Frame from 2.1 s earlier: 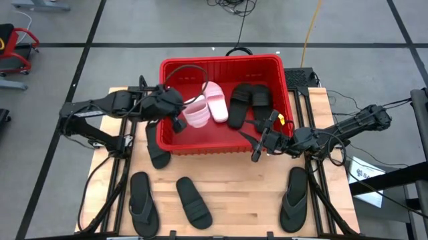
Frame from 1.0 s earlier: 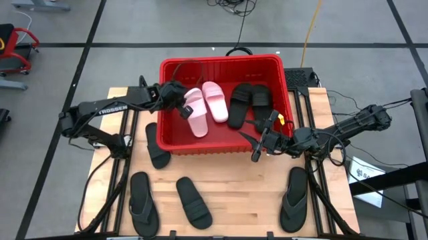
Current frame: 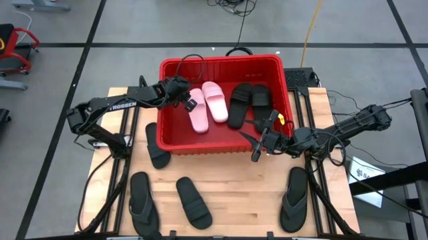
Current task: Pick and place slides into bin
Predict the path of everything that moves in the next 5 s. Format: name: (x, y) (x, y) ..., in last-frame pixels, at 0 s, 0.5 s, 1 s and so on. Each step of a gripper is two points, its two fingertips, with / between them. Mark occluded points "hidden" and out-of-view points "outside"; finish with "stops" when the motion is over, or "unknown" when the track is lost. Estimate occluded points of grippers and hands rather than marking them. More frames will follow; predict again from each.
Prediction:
robot's left gripper: (185, 90)/(189, 93) (195, 88)/(199, 92) (210, 98)/(213, 104) (215, 115)/(217, 121) (215, 122)/(217, 129) stops
robot's right gripper: (239, 130)/(243, 120) (248, 119)/(252, 112) (274, 128)/(274, 128) (291, 164)/(291, 164) (296, 192)/(296, 192) (290, 209)/(290, 209) (293, 210)/(293, 210) (294, 205)/(294, 205) (290, 203)/(291, 199) (286, 204)/(287, 200) (286, 207)/(288, 203)

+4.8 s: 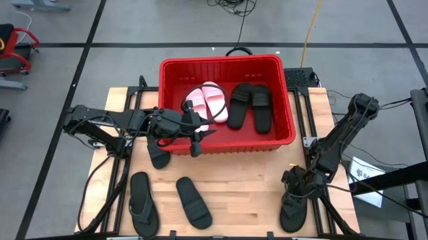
black flip-flop: (294, 200) (294, 200) (288, 200) (282, 200) (271, 193) (266, 181) (276, 137) (275, 123) (274, 111) stops
robot's left gripper: (215, 123)/(216, 130) (214, 123)/(216, 130) (214, 123)/(216, 130) (213, 125)/(214, 131) (213, 126)/(214, 133) (214, 128)/(214, 135) (218, 130)/(219, 138) (219, 126)/(220, 134) (226, 114)/(228, 121) (233, 114)/(235, 121) (237, 115)/(240, 122)
robot's right gripper: (285, 206)/(286, 202) (285, 206)/(287, 204) (282, 204)/(282, 204) (280, 208)/(280, 208) (273, 200)/(273, 200) (272, 186)/(272, 186) (275, 144)/(275, 144) (275, 118)/(275, 118) (271, 111)/(271, 111) stops

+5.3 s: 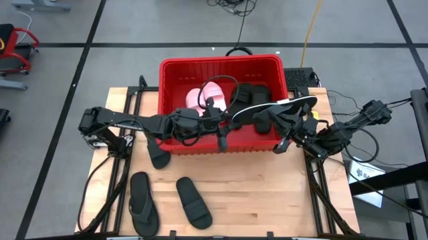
black flip-flop: (275, 110) (276, 109) (275, 106) (260, 104) (234, 104) (208, 103) (199, 120) (200, 123) (201, 120) (201, 118) (199, 115)
robot's left gripper: (239, 116)/(241, 122) (240, 117)/(241, 118) (240, 116)/(240, 117) (234, 110)/(235, 110) (214, 97)/(214, 98) (183, 99)/(184, 100) (178, 113)/(178, 114) (186, 113)/(186, 113) (185, 101)/(185, 102) (187, 93)/(187, 94) (188, 88)/(189, 92)
robot's right gripper: (271, 111)/(271, 111) (271, 111)/(271, 111) (270, 112)/(271, 110) (269, 114)/(274, 108) (271, 113)/(279, 107) stops

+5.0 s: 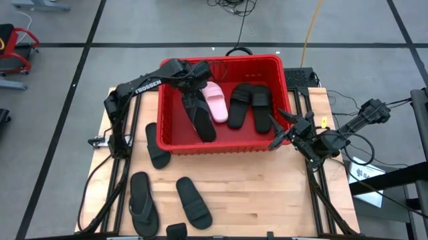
robot's left gripper: (188, 88)/(189, 92) (189, 81)/(191, 88) (188, 89)/(190, 96) (192, 107)/(192, 113) (195, 114)/(194, 120) (197, 101)/(197, 107) (197, 100)/(197, 107) (193, 94)/(194, 101) (194, 94)/(196, 101) (193, 93)/(194, 98) (194, 97)/(194, 97)

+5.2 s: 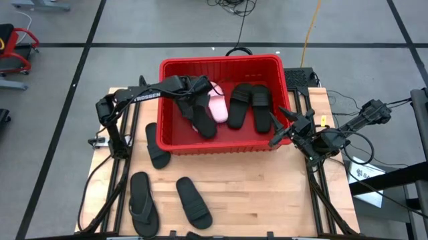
robot's left gripper: (196, 99)/(196, 99) (200, 101)/(200, 101) (201, 100)/(201, 100) (202, 99)/(201, 101) (203, 98)/(201, 102) (203, 99)/(202, 104) (198, 99)/(198, 104) (195, 94)/(195, 99) (183, 126)/(185, 131) (157, 180)/(160, 185) (143, 199)/(147, 202)
robot's right gripper: (270, 112)/(278, 106) (271, 110)/(279, 105) (271, 110)/(279, 105) (271, 110)/(278, 105) (271, 110)/(278, 105) (271, 110)/(279, 105) (271, 110)/(279, 104) (272, 109)/(279, 104) (271, 114)/(279, 108) (272, 122)/(279, 115) (272, 126)/(279, 118)

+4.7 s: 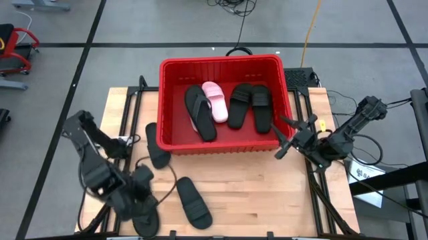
black flip-flop: (143, 205) (143, 205) (143, 205) (145, 205) (145, 205) (148, 205) (150, 207) (153, 202) (158, 192) (187, 160) (211, 153)
robot's left gripper: (149, 193)/(152, 197) (145, 201)/(149, 204) (144, 204)/(148, 207) (144, 208)/(148, 211) (147, 209)/(151, 212) (151, 211)/(155, 214) (154, 216)/(155, 217) (150, 223)/(150, 223) (149, 209)/(149, 209) (179, 175)/(179, 175) (198, 157)/(198, 157)
robot's right gripper: (272, 124)/(279, 116) (272, 127)/(279, 119) (272, 127)/(279, 119) (272, 127)/(279, 119) (272, 127)/(279, 119) (272, 127)/(279, 119) (273, 126)/(279, 119) (273, 127)/(279, 119) (265, 154)/(265, 143) (262, 167)/(260, 158) (251, 155)/(252, 147)

